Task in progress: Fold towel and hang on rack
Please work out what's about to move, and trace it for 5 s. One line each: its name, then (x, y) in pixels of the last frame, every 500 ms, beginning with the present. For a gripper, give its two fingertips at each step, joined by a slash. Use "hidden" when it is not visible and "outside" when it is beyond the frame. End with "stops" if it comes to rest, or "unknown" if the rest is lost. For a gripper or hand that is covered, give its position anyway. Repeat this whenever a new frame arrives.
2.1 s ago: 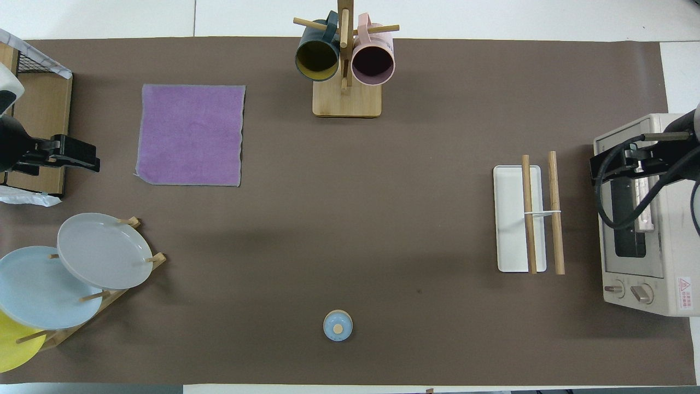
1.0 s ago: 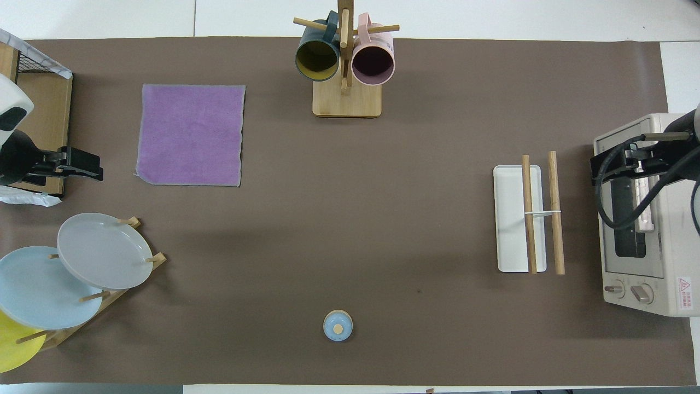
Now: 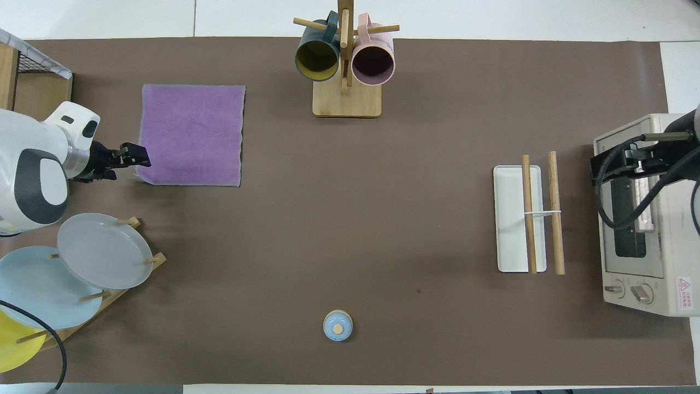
purple and grey towel: (190, 135) (190, 135) (190, 135) (190, 135) (188, 136) (193, 137) (211, 143) (222, 149) stops
robot's left gripper: (146, 161)/(113, 174) (156, 158)/(127, 169) (157, 165)/(130, 175) (147, 169)/(141, 171) (136, 169)/(136, 169) (143, 159)/(142, 159) (210, 162)/(209, 162) (243, 188)/(235, 186) (233, 175)/(193, 173) (202, 160)/(168, 167) (220, 168)/(188, 176)

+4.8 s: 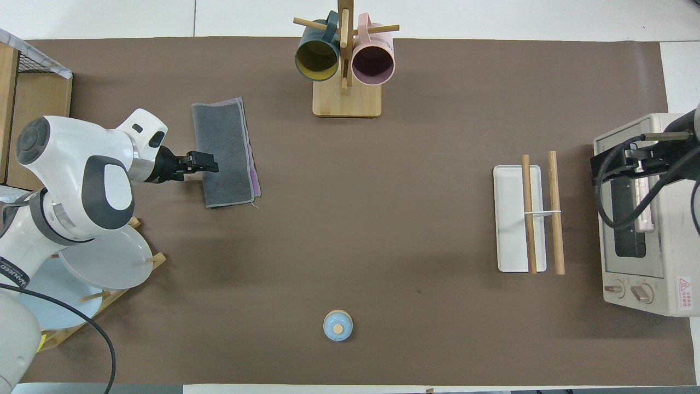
purple and grey towel: (225, 153) (225, 153) (225, 153) (225, 153) (223, 153) (219, 151) (213, 153) (218, 169) (251, 177) (264, 175) (271, 177)
robot's left gripper: (214, 166)/(182, 175) (223, 170)/(194, 178) (224, 172)/(198, 178) (222, 178)/(206, 182) (218, 179)/(215, 180) (211, 172)/(208, 173) (198, 155)/(196, 157) (208, 154)/(206, 158) (245, 162)/(246, 167) (262, 160)/(263, 164) (267, 159)/(269, 163)
robot's right gripper: (660, 178)/(596, 179) (636, 179)/(576, 179) (595, 196)/(542, 191) (572, 207)/(523, 192) (542, 215)/(501, 187) (538, 213)/(498, 184) (517, 210)/(485, 172) (448, 202)/(433, 150) (354, 198)/(347, 146) (311, 199)/(303, 148) (292, 179)/(284, 135)

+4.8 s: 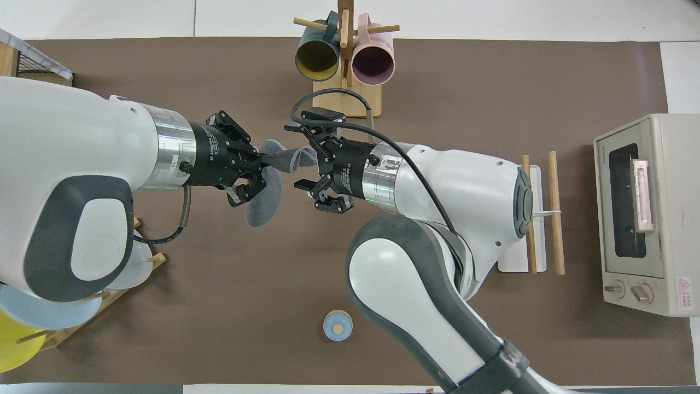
purple and grey towel: (271, 176) (272, 178) (275, 181) (301, 196) (389, 215) (485, 225) (541, 229) (556, 227) (547, 228) (534, 229) (534, 229)
robot's left gripper: (266, 159)/(267, 163) (267, 159)/(269, 163) (267, 159)/(269, 165) (259, 143)/(269, 189) (213, 136)/(207, 189) (138, 135)/(115, 178) (117, 154)/(74, 178) (93, 171)/(41, 181) (95, 168)/(40, 172) (97, 169)/(42, 172) (107, 170)/(50, 170)
robot's right gripper: (298, 181)/(289, 129) (286, 166)/(282, 149) (283, 163)/(282, 162) (305, 184)/(304, 183) (408, 208)/(407, 207) (523, 223)/(522, 223) (574, 223)/(573, 223) (607, 219)/(606, 219) (619, 219)/(603, 223) (674, 205)/(623, 217) (643, 199)/(584, 206)

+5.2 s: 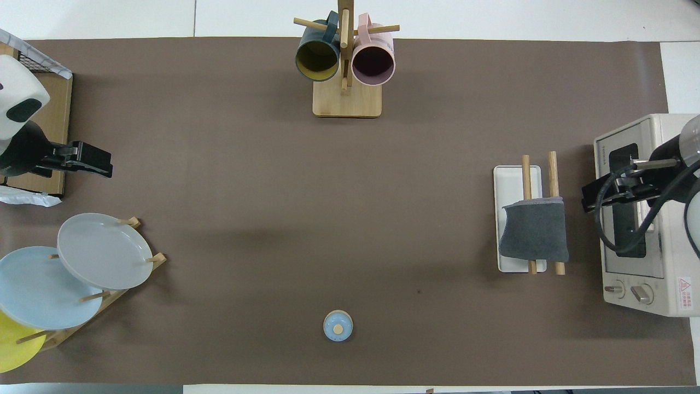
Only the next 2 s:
robot's right gripper: (647, 200)/(587, 205) (663, 198)/(601, 203) (677, 195)/(612, 200) stops

